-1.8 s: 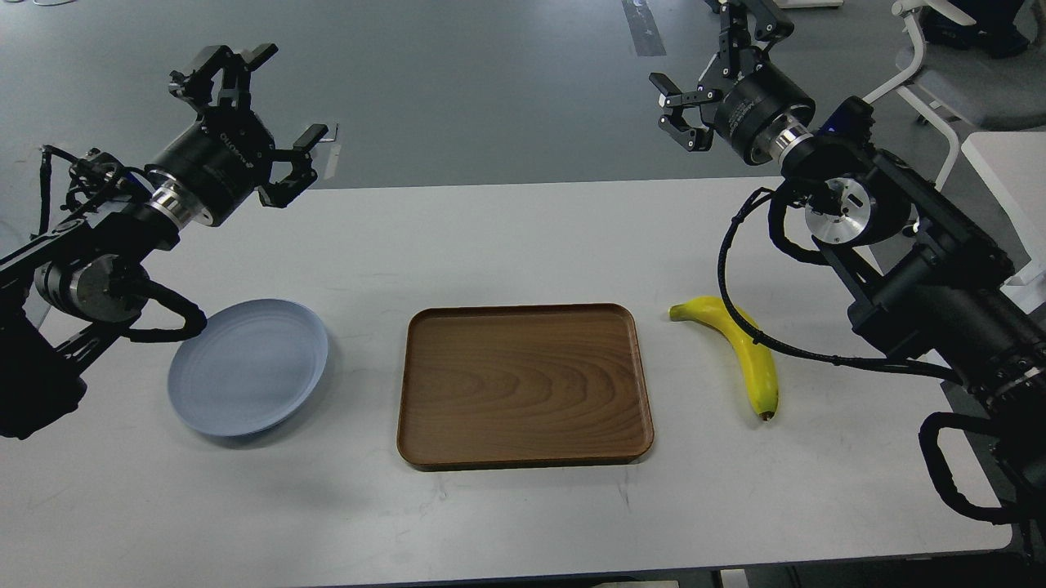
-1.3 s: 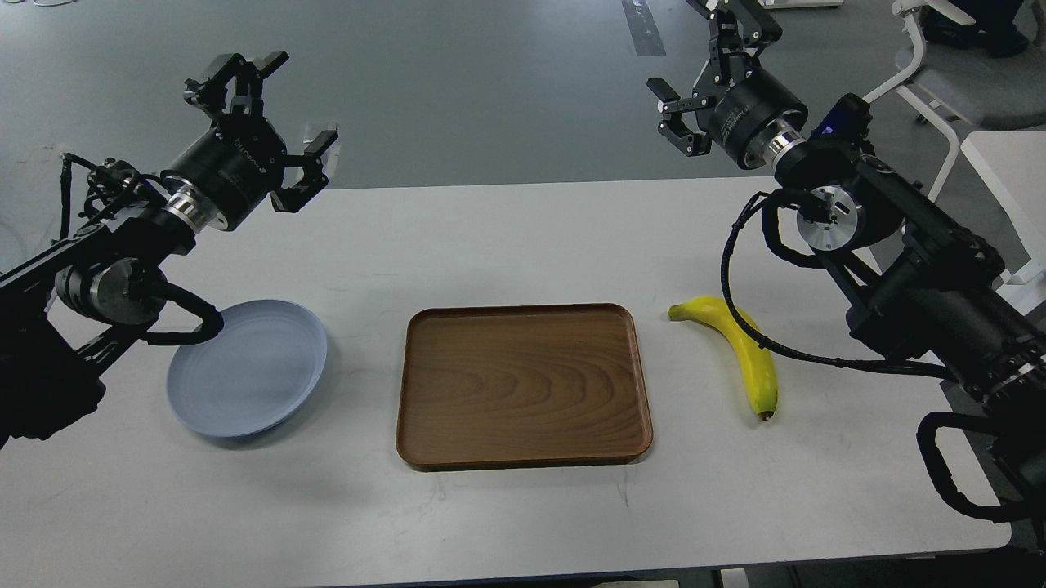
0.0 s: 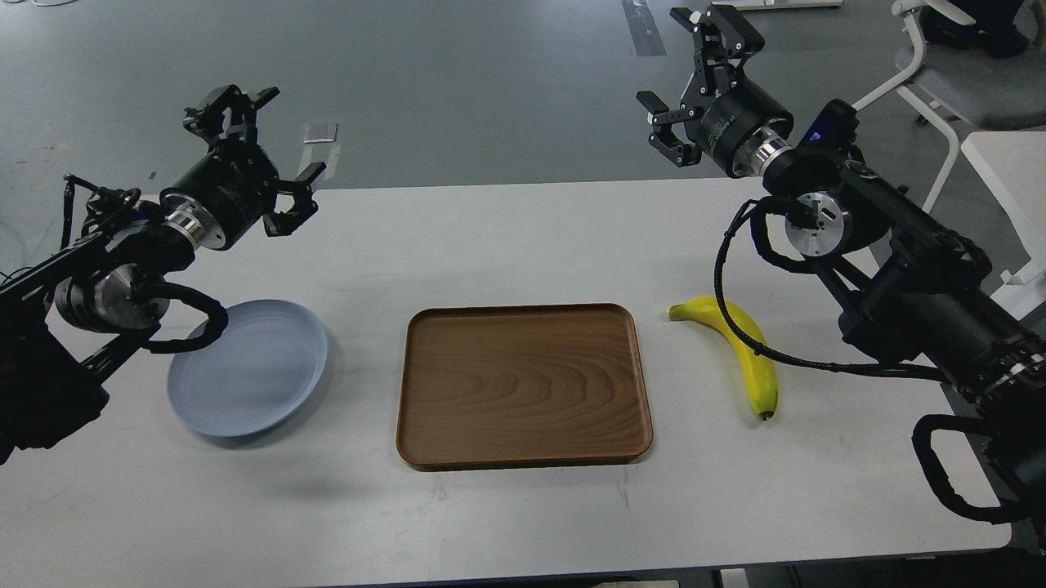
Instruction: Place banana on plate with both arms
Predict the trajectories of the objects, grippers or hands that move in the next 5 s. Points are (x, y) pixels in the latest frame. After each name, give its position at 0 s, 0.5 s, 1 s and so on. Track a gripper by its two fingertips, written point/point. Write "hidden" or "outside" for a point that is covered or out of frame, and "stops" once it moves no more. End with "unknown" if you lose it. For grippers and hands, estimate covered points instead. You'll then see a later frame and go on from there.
light blue plate: (248, 367) (248, 367) (248, 367) (248, 367) (248, 367) (248, 367) (248, 367) (240, 358) (234, 350) (252, 325) (395, 310)
robot's left gripper: (268, 95)/(313, 162) (275, 86)/(291, 152) (301, 220)/(243, 200) (248, 320)/(192, 308) (198, 326)/(139, 326) (194, 350)/(158, 350) (189, 354)/(169, 354) (186, 356)/(171, 356) (162, 356)/(162, 356) (186, 295)/(186, 295) (338, 263)/(338, 263)
robot's right gripper: (679, 15)/(645, 92) (687, 16)/(652, 92) (695, 15)/(660, 90) (707, 20)/(672, 95) (712, 24)/(677, 98) (711, 28)/(677, 102) (717, 34)/(683, 106) (716, 35)/(682, 107) (724, 42)/(690, 113) (736, 38)/(701, 109) (739, 31)/(704, 103)

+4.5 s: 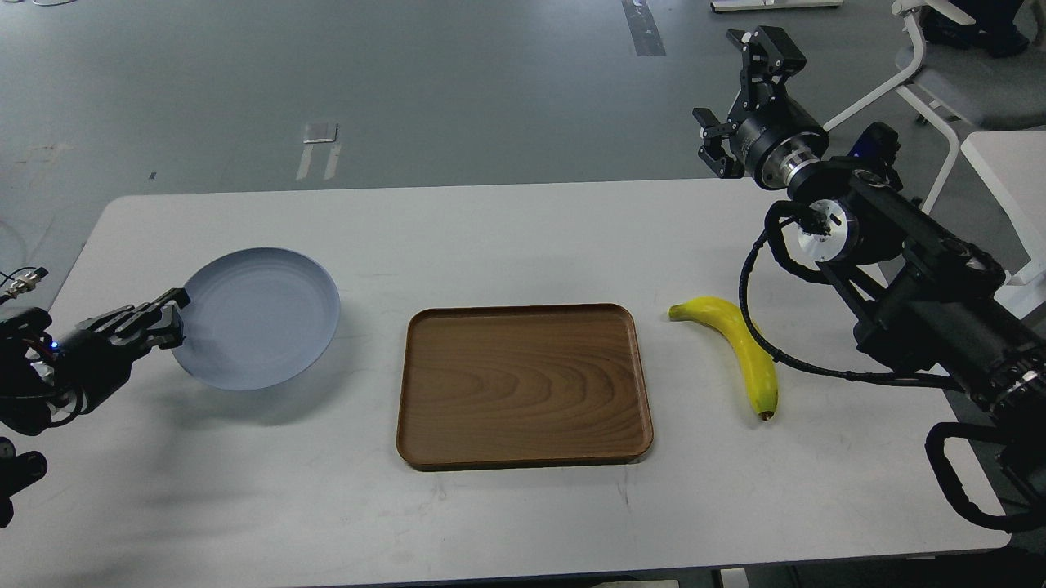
light blue plate: (255, 319) (408, 309) (441, 337) (473, 365) (497, 385) stops
yellow banana: (737, 345) (737, 345) (737, 345) (737, 345) (737, 345) (737, 345) (737, 345) (737, 345) (737, 345) (737, 345) (726, 312)
robot's left gripper: (196, 283)/(196, 283) (356, 268)/(356, 268) (456, 326)/(456, 326) (461, 347)/(435, 332) (464, 230)/(421, 236) (349, 26)/(334, 79) (289, 74)/(311, 146) (290, 81)/(311, 152) (292, 95)/(310, 165) (289, 113)/(305, 181) (291, 132)/(303, 197)
robot's right gripper: (737, 38)/(703, 109) (739, 30)/(704, 102) (755, 31)/(719, 103) (759, 32)/(723, 103) (769, 41)/(741, 113) (756, 146)/(795, 161) (787, 172)/(829, 183) (775, 234)/(818, 244) (740, 323)/(788, 320) (726, 338)/(742, 337) (745, 339)/(745, 339)

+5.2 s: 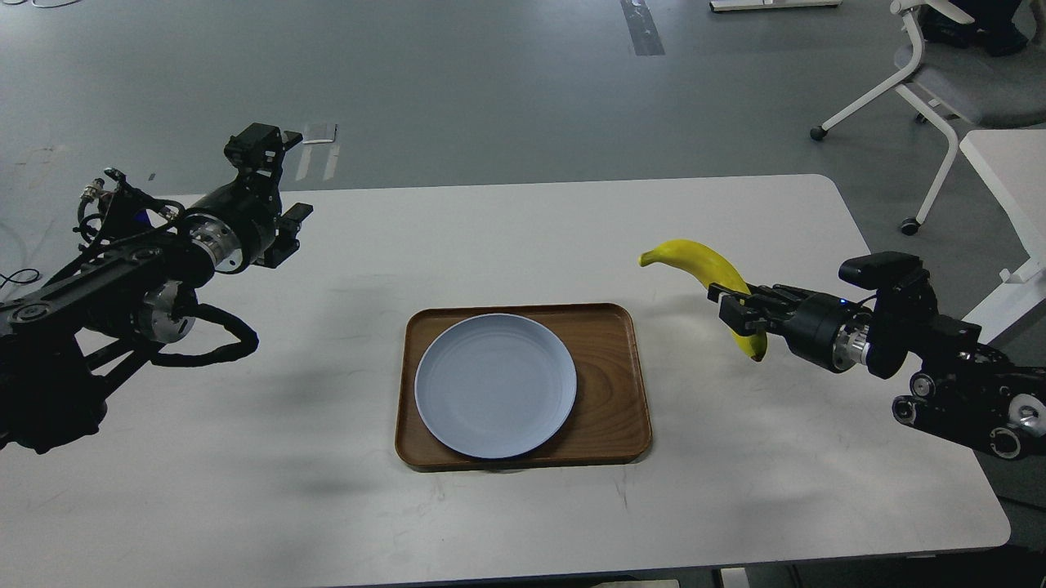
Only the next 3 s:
yellow banana: (717, 287) (535, 315) (509, 354) (495, 368) stops
robot's left gripper: (290, 136)/(302, 201) (271, 134)/(284, 200) (239, 129)/(252, 195) (216, 124)/(230, 191) (220, 113)/(236, 181) (221, 45)/(267, 120) (227, 68)/(281, 137)
robot's right gripper: (728, 298)/(728, 298) (553, 317)/(553, 317) (520, 362)/(520, 362) (492, 377)/(530, 336) (531, 178)/(581, 177) outside/(692, 40) outside/(676, 65)

